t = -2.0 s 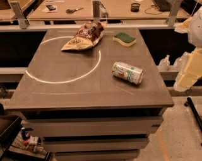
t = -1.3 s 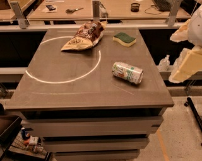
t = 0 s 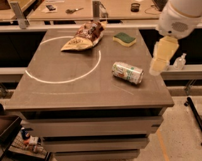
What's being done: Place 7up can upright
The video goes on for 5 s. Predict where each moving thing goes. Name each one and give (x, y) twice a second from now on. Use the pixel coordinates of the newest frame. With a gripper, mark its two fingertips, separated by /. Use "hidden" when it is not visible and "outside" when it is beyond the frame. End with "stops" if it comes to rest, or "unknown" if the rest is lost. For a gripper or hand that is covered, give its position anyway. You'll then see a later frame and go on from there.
7up can: (128, 73) (128, 73) (128, 73) (128, 73) (128, 73) (128, 73) (126, 76) (125, 76) (125, 76) (126, 74) (132, 69)
robot gripper with yellow fingers: (153, 74)/(157, 28) (142, 73)/(149, 31) (132, 75)/(142, 35) (125, 78)/(136, 40) (120, 81)/(132, 46) (115, 84)/(129, 52) (116, 83)/(126, 66) (117, 82)/(125, 68) (117, 81)/(125, 69) (119, 79)/(126, 66) (124, 72)/(131, 60)

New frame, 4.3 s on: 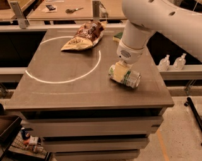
7up can: (125, 76) (130, 71) (136, 65) (138, 60) (134, 57) (130, 54) (126, 58) (128, 62) (128, 65) (126, 66) (126, 68)
robot gripper with yellow fingers: (117, 81)/(125, 69) (122, 75)/(129, 62) (127, 68)/(134, 56) (129, 63)/(135, 51) (127, 61)/(132, 48) (124, 59)/(129, 45) (121, 63)/(126, 47) (123, 68)/(128, 53) (123, 70)/(128, 57) (122, 72)/(128, 58) (122, 73)/(128, 60)

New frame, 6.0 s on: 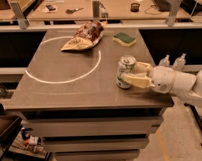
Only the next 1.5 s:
robot gripper with yellow fingers: (122, 76)/(130, 64) (122, 76)/(130, 64) (122, 76)/(130, 64) (121, 83)/(131, 60)

